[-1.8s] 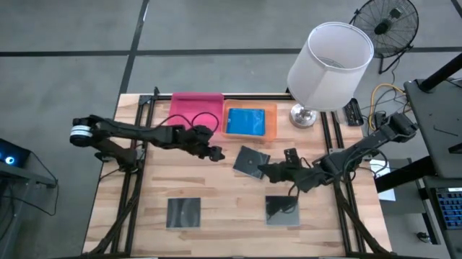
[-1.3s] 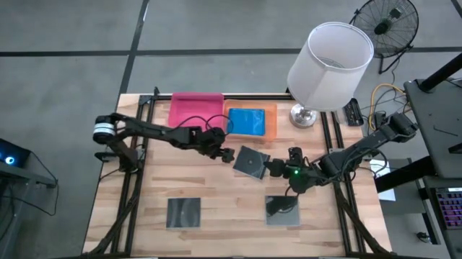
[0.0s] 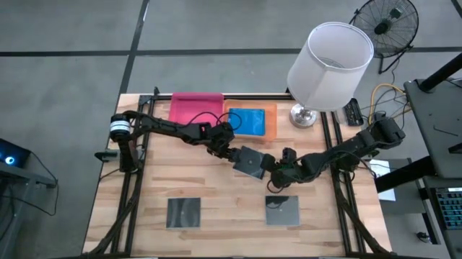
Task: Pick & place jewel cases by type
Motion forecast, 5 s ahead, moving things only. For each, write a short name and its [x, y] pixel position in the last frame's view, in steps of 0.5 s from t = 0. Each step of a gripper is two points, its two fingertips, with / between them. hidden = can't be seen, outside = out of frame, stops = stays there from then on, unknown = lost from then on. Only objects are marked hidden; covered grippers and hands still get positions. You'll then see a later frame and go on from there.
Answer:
robot's left gripper: [232, 159]/[240, 162] [234, 157]/[241, 161] [233, 153]/[237, 154] [234, 152]/[234, 152] [232, 157]/[232, 157] [233, 155]/[233, 155] [233, 157]/[233, 157] [236, 158]/[236, 158] [238, 163]/[238, 163] stops

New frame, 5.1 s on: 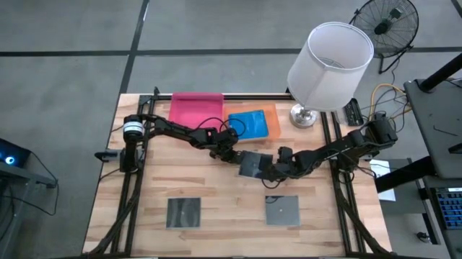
robot's right gripper: [265, 166]/[276, 169] [263, 166]/[274, 169] [263, 168]/[275, 169] [261, 169]/[272, 170] [259, 167]/[269, 167] [257, 167]/[268, 167] [257, 167]/[268, 167] [257, 166]/[268, 167] [257, 166]/[267, 166] [256, 163]/[267, 163] [253, 158]/[262, 159]

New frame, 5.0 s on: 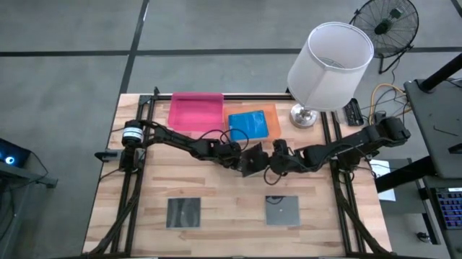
black CD jewel case: [252, 160] [253, 160] [253, 160] [252, 160] [251, 160] [252, 158] [249, 155] [247, 149] [246, 142] [245, 135] [244, 128]
robot's left gripper: [239, 165]/[239, 165] [239, 165]/[239, 165] [239, 165]/[239, 165] [239, 165]/[239, 165] [237, 163]/[237, 163] [235, 163]/[235, 163] [235, 163]/[235, 163] [232, 159]/[232, 159] [223, 139]/[223, 139] [213, 129]/[213, 132] [211, 127]/[210, 133]
robot's right gripper: [253, 158]/[262, 159] [254, 158]/[263, 159] [257, 158]/[261, 159] [258, 159]/[260, 159] [258, 158]/[260, 158] [260, 155]/[261, 155] [260, 152]/[261, 152] [257, 144]/[258, 143] [258, 139]/[259, 139] [259, 133]/[260, 132] [259, 124]/[259, 123]

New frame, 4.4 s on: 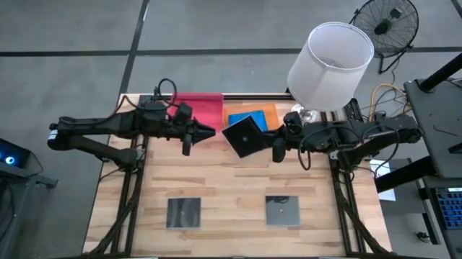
black CD jewel case: [245, 137] [244, 130] [243, 122] [240, 117] [233, 119] [230, 119] [230, 119] [229, 120] [227, 121] stops
robot's right gripper: [259, 135]/[259, 134] [259, 126]/[259, 125] [261, 119]/[261, 118] [261, 116]/[261, 115] [253, 118]/[253, 117] [251, 119]/[251, 118] [251, 119]/[251, 118] [250, 120]/[251, 119] [249, 121]/[249, 120] stops

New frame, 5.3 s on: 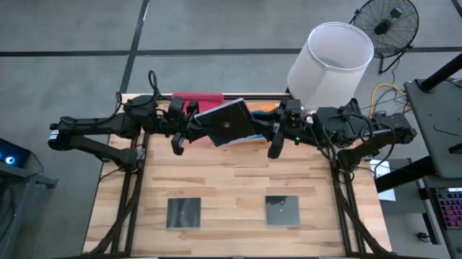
black CD jewel case: [226, 123] [224, 124] [221, 117] [214, 98] [210, 91] [211, 88] [213, 88] [211, 88] [201, 80] stops
robot's left gripper: [216, 128]/[215, 129] [216, 118]/[216, 119] [215, 107]/[215, 107] [207, 86]/[207, 86] [202, 83]/[202, 83] [203, 78]/[203, 78] [206, 81]/[206, 81] [206, 85]/[206, 85] [203, 80]/[203, 80] [196, 72]/[196, 72] [195, 71]/[195, 71]
robot's right gripper: [247, 120]/[249, 116] [257, 113]/[260, 103] [256, 117]/[259, 107] stops

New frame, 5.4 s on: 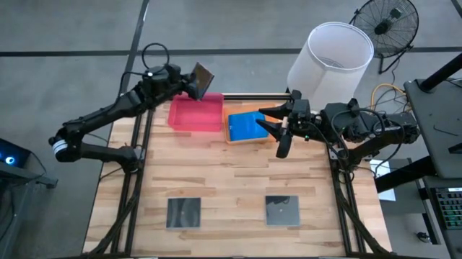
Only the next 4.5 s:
black CD jewel case: [200, 81] [201, 96] [196, 103] [198, 107] [199, 109] [199, 110] [199, 112] [200, 113] [202, 114] [204, 116]
robot's left gripper: [195, 75]/[195, 75] [197, 89]/[197, 89] [189, 97]/[189, 97] [194, 99]/[194, 99] [195, 100]/[195, 100] [195, 102]/[195, 102] [190, 108]/[193, 107] [190, 110]/[193, 109] [190, 109]/[194, 108] [190, 109]/[196, 107]

